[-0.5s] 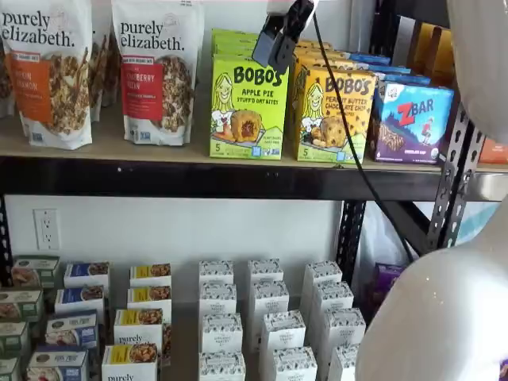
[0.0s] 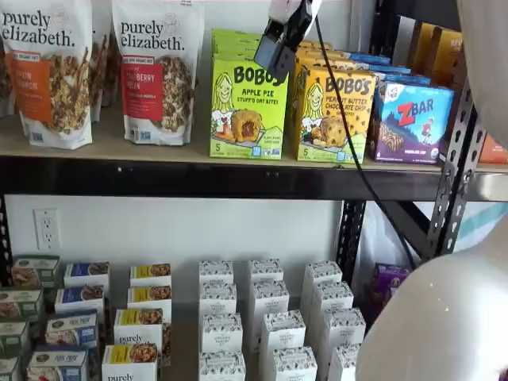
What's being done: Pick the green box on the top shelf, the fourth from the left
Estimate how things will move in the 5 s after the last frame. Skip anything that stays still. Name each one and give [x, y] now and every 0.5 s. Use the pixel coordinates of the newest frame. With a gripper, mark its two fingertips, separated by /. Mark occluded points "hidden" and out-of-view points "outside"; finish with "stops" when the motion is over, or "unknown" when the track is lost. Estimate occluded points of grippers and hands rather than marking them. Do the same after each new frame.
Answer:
robot gripper: [278, 79]/[263, 65] [271, 75]/[259, 58] [264, 71]/[255, 50] [259, 68]/[251, 45] [254, 65]/[248, 40] [254, 68]/[248, 43] [257, 75]/[250, 51] [260, 81]/[252, 58] [260, 82]/[252, 59] [259, 85]/[251, 61] [258, 91]/[251, 67]

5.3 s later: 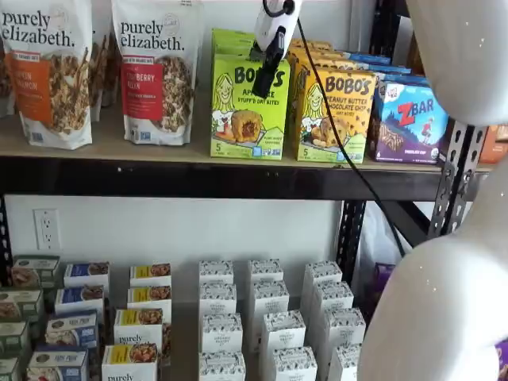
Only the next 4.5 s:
green Bobo's apple pie box: [249, 108] [249, 108] [250, 108] [250, 108] [250, 108] [249, 106] [248, 105] [254, 101] [259, 98] [262, 96]
robot gripper: [260, 95]/[252, 72] [259, 96]/[252, 74] [258, 97]/[253, 78] [256, 96]/[253, 83] [256, 95]/[254, 86] [255, 94]/[253, 85] [254, 94]/[252, 84] [260, 89]/[257, 80] [266, 85]/[262, 76] [269, 82]/[265, 73]

